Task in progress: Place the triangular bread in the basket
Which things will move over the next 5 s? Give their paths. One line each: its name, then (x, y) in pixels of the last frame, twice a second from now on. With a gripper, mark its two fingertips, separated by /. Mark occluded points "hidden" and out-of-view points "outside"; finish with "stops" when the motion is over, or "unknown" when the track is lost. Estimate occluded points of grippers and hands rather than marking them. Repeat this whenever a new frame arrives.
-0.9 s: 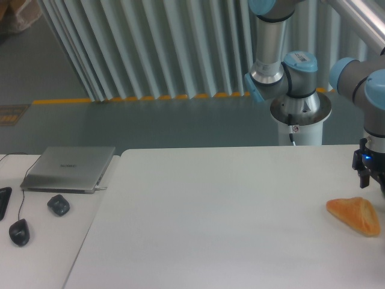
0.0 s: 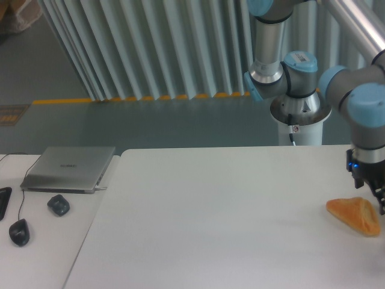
gripper: outside/(361, 187) (384, 210)/(368, 183) (377, 212)/(361, 185) (373, 218)/(356, 192) (368, 219)/(359, 206) (371, 215)/(366, 210) outside outside outside outside outside

